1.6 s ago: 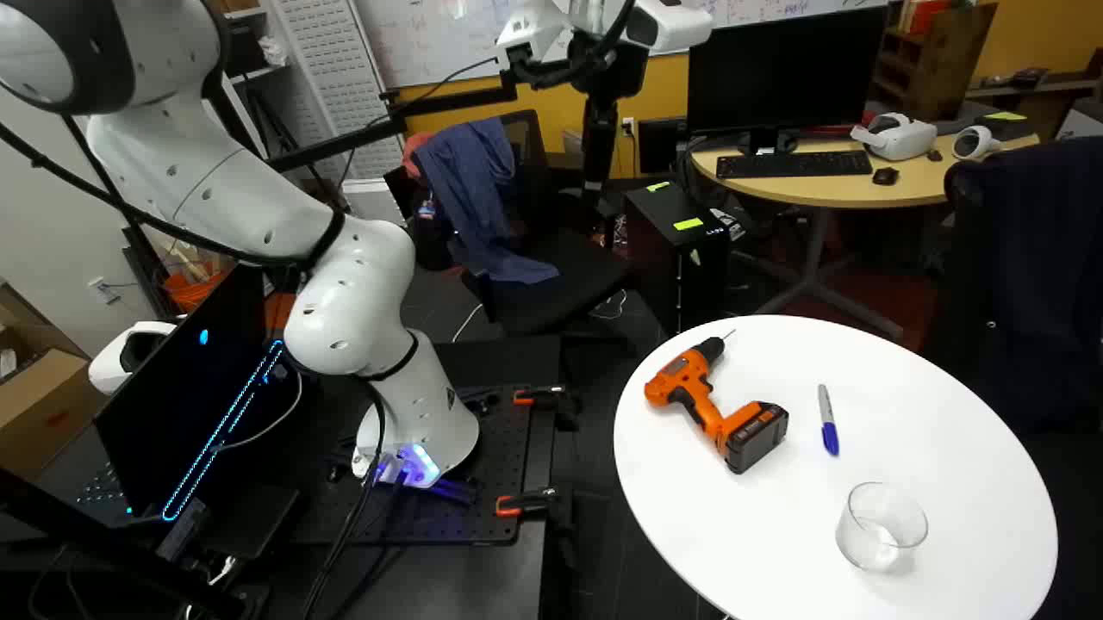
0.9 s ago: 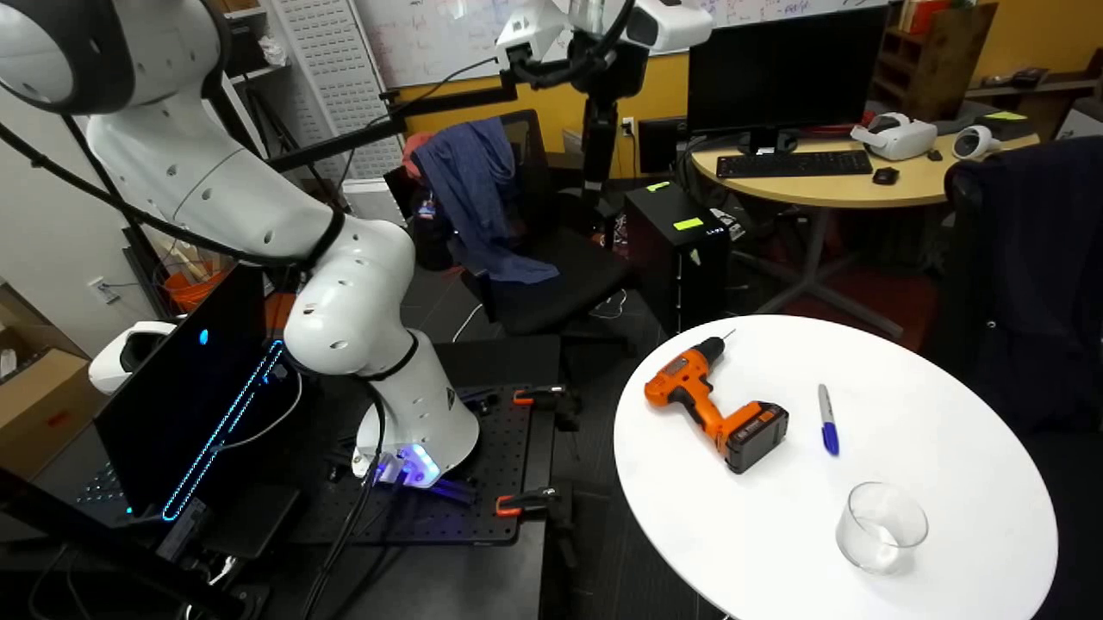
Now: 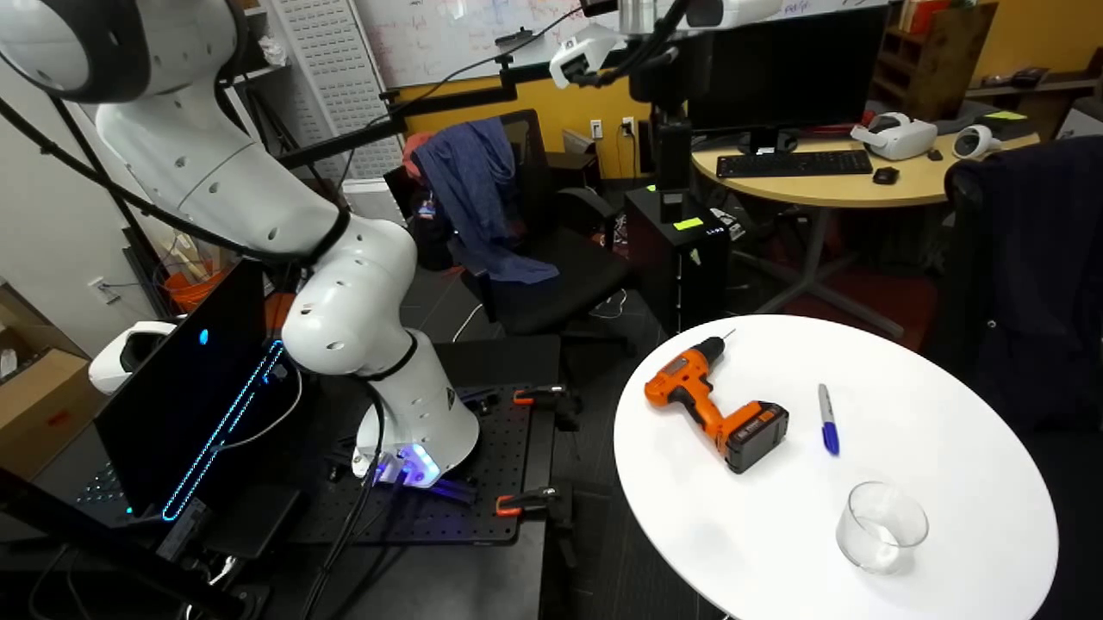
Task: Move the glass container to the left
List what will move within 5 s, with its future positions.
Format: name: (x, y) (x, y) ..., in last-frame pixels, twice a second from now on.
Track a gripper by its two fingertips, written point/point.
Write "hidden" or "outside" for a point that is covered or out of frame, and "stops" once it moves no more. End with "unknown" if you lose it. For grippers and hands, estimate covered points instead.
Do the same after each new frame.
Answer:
gripper: (672, 221)/(664, 188) (771, 257)/(750, 224) (828, 303)/(801, 263) (867, 343)/(838, 295) (892, 402)/(859, 346) (895, 429)/(858, 369) (890, 446)/(855, 386) (881, 459)/(848, 401) (890, 460)/(855, 401) (901, 468)/(864, 409) (892, 480)/(854, 422)

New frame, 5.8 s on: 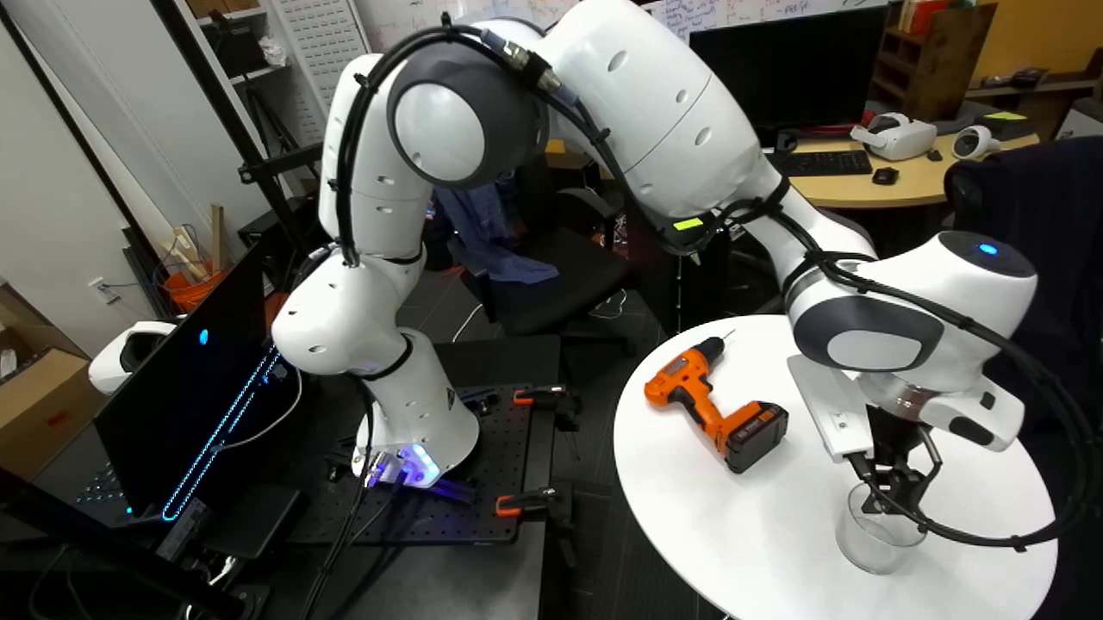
clear glass container: (881, 527) (881, 527) (881, 527) (900, 522) (907, 510) (910, 490) (913, 469) (912, 446) (901, 425) (901, 414) (900, 408)
gripper: (868, 508)/(837, 448) (882, 523)/(854, 468) (900, 524)/(872, 474) (890, 499)/(882, 486) (886, 486)/(884, 484) (887, 466)/(885, 464) (890, 446)/(887, 444) (887, 426)/(884, 424) (876, 406)/(873, 404) (874, 396)/(871, 395) (882, 400)/(858, 388)

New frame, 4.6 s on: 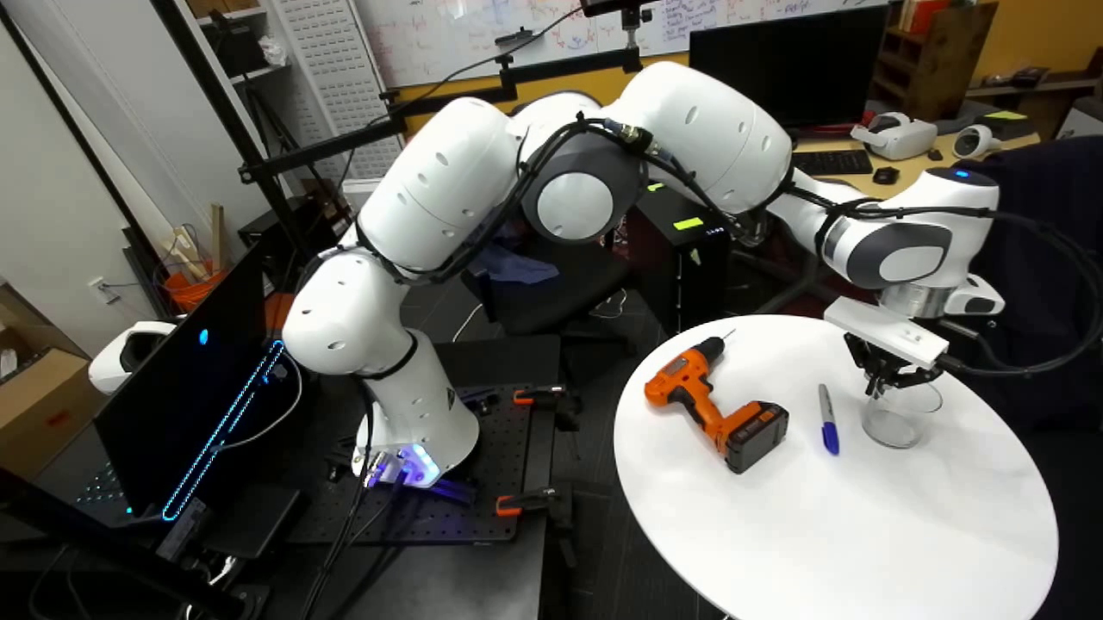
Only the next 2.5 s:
gripper: (874, 395)/(872, 393) (884, 402)/(854, 386) (905, 401)/(847, 374) (911, 384)/(852, 358) (917, 353)/(858, 332) (958, 341)/(897, 323)

